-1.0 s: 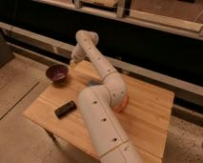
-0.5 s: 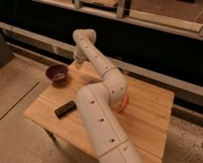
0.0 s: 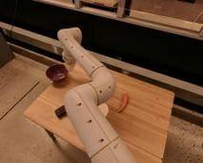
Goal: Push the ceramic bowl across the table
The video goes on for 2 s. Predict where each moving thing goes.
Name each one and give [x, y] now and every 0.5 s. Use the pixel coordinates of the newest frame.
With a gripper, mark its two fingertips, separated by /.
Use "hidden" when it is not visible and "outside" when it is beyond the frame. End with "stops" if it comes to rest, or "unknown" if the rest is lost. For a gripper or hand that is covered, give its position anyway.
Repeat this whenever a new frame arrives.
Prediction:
purple ceramic bowl: [57, 74] [58, 70] [57, 69] [56, 70] hidden
robot's right gripper: [70, 72]/[71, 72] [62, 79]/[63, 79] [61, 70]/[61, 69] [63, 64]/[63, 63] [63, 64]/[64, 62]

